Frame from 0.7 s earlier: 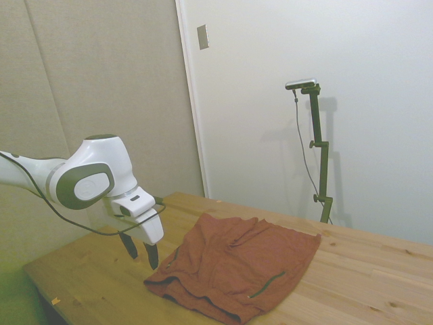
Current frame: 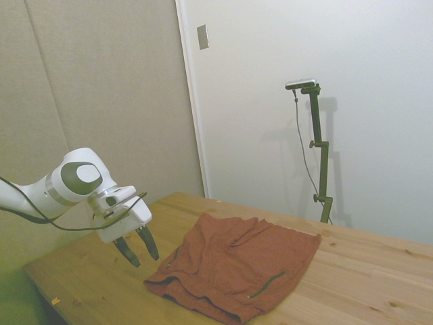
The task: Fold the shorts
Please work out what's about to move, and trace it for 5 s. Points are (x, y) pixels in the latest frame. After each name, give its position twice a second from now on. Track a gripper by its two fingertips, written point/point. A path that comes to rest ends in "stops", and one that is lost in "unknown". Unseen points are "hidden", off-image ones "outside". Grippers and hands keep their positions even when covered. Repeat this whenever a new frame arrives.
rust-red shorts: (234, 265) (234, 265) (234, 265) (235, 265) (235, 265) (236, 265) (237, 265) (239, 267) (244, 269) (250, 272) (252, 273)
gripper: (156, 257)/(139, 263) (160, 257)/(145, 272) (162, 264)/(146, 279) (170, 266)/(154, 281) (167, 271)/(156, 282) (163, 275)/(160, 279) (161, 271)/(161, 271) (165, 243)/(165, 243) (199, 265)/(199, 265) (240, 322)/(240, 322) (249, 320)/(240, 314)

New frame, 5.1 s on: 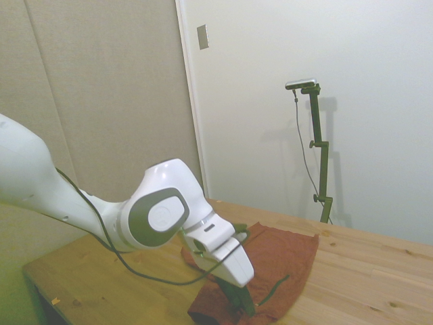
gripper: (249, 312)/(240, 306) (191, 246)/(175, 254) (192, 238)/(178, 254) (197, 241)/(183, 257) (203, 243)/(189, 258) (204, 250)/(196, 258) (200, 255)/(199, 256) (220, 223)/(220, 223) (260, 212)/(260, 212) (295, 222)/(295, 222) (301, 207)/(297, 207)

